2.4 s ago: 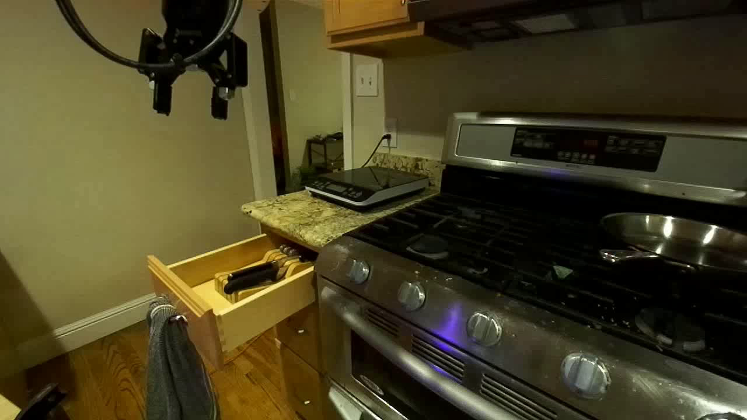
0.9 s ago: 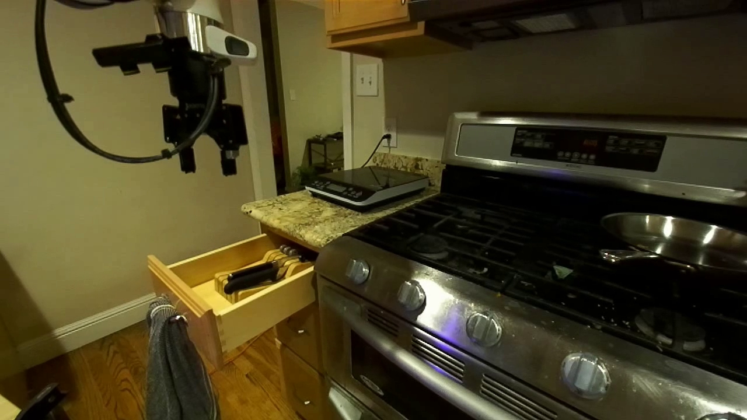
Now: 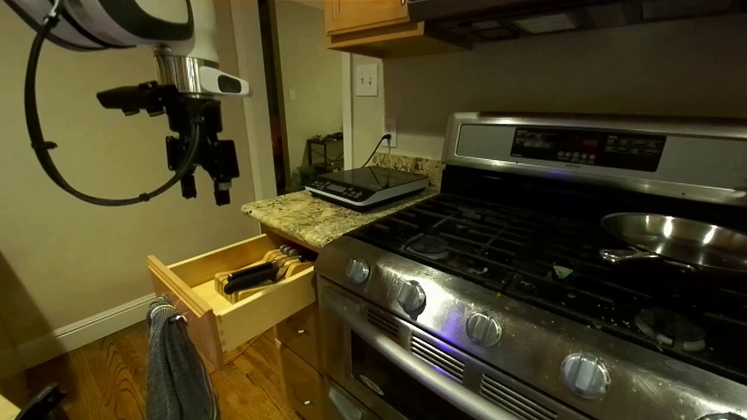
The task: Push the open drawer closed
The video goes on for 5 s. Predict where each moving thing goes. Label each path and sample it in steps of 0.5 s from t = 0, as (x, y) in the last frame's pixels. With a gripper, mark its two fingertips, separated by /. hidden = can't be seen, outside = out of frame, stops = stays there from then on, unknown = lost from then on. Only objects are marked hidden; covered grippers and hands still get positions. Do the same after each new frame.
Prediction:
wooden drawer: (231, 293) (231, 293) (231, 293) (231, 293) (231, 293) (231, 293) (231, 293) (231, 293) (237, 290) (251, 284) (268, 276)
gray towel: (177, 376) (177, 376) (177, 376) (177, 376) (177, 376) (177, 376) (177, 376) (177, 376) (185, 373) (205, 364) (233, 353)
wooden knife holder with knives: (264, 273) (264, 273) (264, 273) (264, 273) (264, 273) (264, 273) (264, 273) (264, 273) (269, 270) (285, 264) (304, 257)
gripper: (224, 203)/(193, 196) (205, 235)/(180, 224) (202, 238)/(177, 227) (193, 247)/(171, 236) (163, 272)/(147, 260) (151, 285)/(135, 274) (151, 287)/(135, 275) (165, 296)/(151, 281) (176, 298)/(161, 283) (202, 289)/(186, 276) (238, 282)/(222, 270)

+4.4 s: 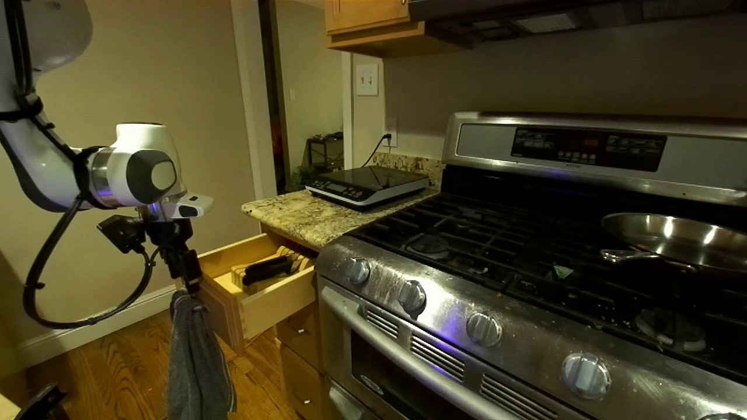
wooden drawer: (247, 286) (267, 277) (275, 272) (282, 268) (282, 268) (282, 268) (284, 267) (288, 265) stops
gray towel: (198, 366) (230, 354) (245, 347) (258, 342) (259, 341) (259, 341) (263, 339) (269, 336) (276, 333) stops
wooden knife holder with knives: (280, 266) (302, 258) (312, 253) (321, 250) (321, 250) (321, 250) hidden hidden hidden hidden hidden
gripper: (195, 291)/(178, 277) (232, 284)/(216, 271) (251, 275)/(234, 265) (230, 267)/(209, 260) (203, 267)/(180, 260) (222, 268)/(200, 263) (254, 266)/(234, 260) (267, 266)/(249, 259) (278, 256)/(260, 249) (275, 253)/(258, 247) (265, 238)/(246, 233)

